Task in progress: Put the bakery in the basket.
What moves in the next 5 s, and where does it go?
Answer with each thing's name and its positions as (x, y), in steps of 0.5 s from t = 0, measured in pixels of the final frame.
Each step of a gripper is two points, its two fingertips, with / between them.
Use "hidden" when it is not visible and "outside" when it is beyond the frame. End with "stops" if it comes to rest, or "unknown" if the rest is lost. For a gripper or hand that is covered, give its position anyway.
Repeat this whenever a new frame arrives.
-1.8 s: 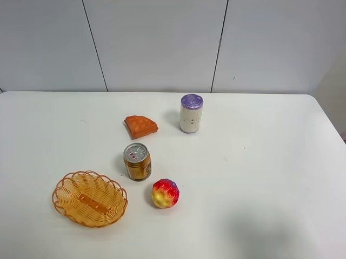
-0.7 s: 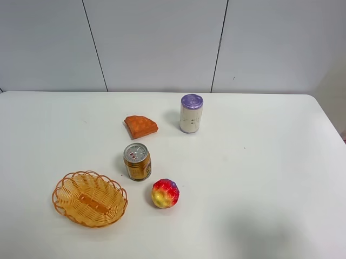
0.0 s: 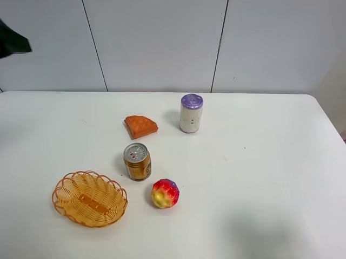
orange-brown waffle wedge: (141, 126) (141, 126) (141, 126) (141, 126) (141, 126) (141, 126) (141, 126) (141, 126) (141, 126) (141, 127) (141, 118)
black robot gripper: (31, 51)/(0, 67) (102, 75)/(68, 89) (140, 93)/(106, 104) (147, 106)/(114, 109) (153, 120)/(120, 113) (158, 129)/(128, 116) (157, 129)/(141, 112) (156, 132)/(144, 113) (152, 135)/(141, 116) (150, 140)/(140, 121) (149, 128)/(140, 112)

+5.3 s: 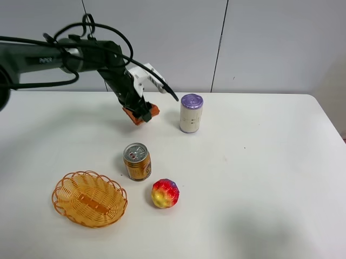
orange-brown waffle wedge: (141, 112) (94, 92) (49, 110) (48, 162) (63, 187) (77, 192) (79, 193) (82, 195) (87, 200) stops
black robot gripper: (148, 121)/(140, 106) (105, 101)/(98, 85) (64, 118)/(58, 98) (63, 168)/(55, 150) (77, 193)/(69, 176) (91, 198)/(85, 180) (94, 200)/(88, 182) (94, 184)/(87, 168) (92, 154)/(83, 143) outside outside

